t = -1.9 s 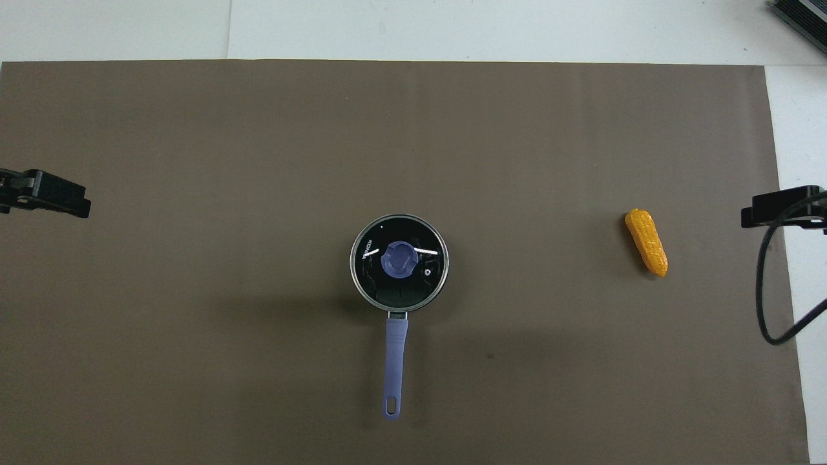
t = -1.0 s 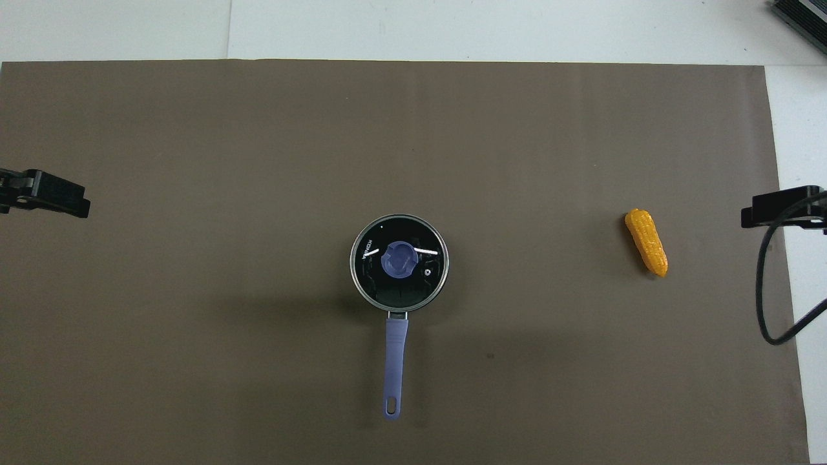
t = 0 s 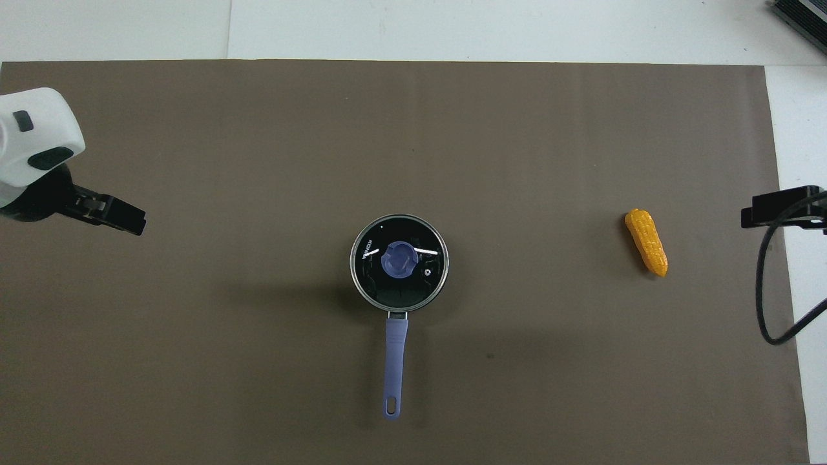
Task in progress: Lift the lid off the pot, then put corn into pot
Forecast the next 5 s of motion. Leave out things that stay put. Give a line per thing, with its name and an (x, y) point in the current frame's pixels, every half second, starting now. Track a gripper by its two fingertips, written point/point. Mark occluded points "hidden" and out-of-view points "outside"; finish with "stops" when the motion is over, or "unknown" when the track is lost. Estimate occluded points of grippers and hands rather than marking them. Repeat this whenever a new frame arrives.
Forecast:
glass lid with blue knob: (399, 262) (399, 262) (399, 262) (399, 262) (399, 262) (399, 262) (399, 262) (399, 262) (398, 261) (380, 249) (307, 220)
yellow corn cob: (646, 242) (646, 242) (646, 242) (646, 242) hidden (646, 242) (646, 242) (652, 239) (677, 218) (676, 207) (571, 222)
robot's left gripper: (150, 226)/(86, 208) (208, 226)/(146, 207) (290, 223)/(231, 210) (372, 229)/(317, 224) (436, 252)/(384, 252) (431, 254)/(380, 254) (428, 251)/(377, 252) (424, 252)/(377, 253) (418, 253)/(384, 254) (403, 235)/(366, 238) (335, 204)/(296, 203)
robot's right gripper: (826, 224)/(749, 218) (808, 227)/(732, 223) (730, 207)/(670, 212) (687, 184)/(641, 200) (654, 205)/(616, 223) (652, 215)/(615, 234) (658, 217)/(622, 237) (651, 222)/(635, 231) (680, 195)/(660, 203) (696, 184)/(672, 189) (590, 201)/(565, 205)

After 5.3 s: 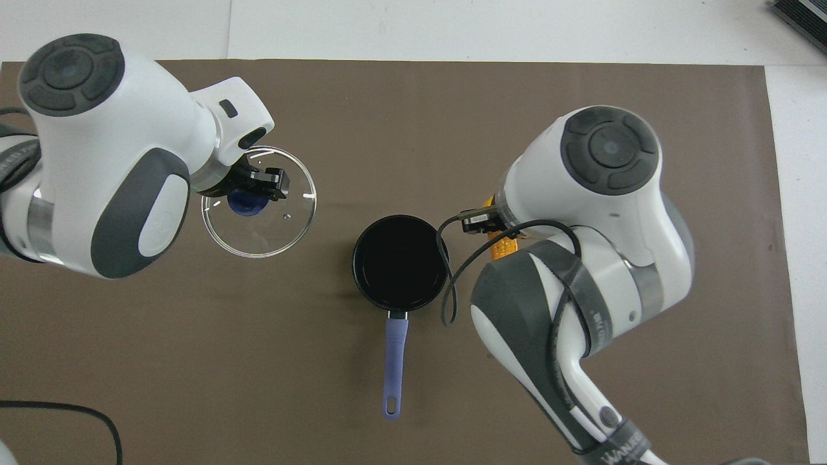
glass lid with blue knob: (258, 201) (213, 195) (130, 220) (125, 250) (126, 276) (131, 288) stops
yellow corn cob: (501, 232) (450, 242) hidden hidden hidden hidden (398, 267) stops
robot's left gripper: (277, 192)/(238, 187) (185, 187)/(147, 178) (130, 213)/(94, 202) (132, 246)/(99, 237) (129, 276)/(99, 267) (140, 278)/(98, 267) (132, 242)/(85, 231) (153, 208)/(99, 204) (122, 190)/(60, 191) (94, 196)/(26, 197) (87, 206)/(16, 205)
robot's right gripper: (510, 220)/(486, 225) (427, 222)/(405, 227) (407, 233)/(387, 239) (407, 245)/(388, 251) (405, 249)/(384, 256) (413, 245)/(377, 256) (439, 211)/(388, 223) (570, 170)/(510, 168) (680, 174)/(611, 164) (788, 219)/(707, 204) (825, 239)/(746, 232)

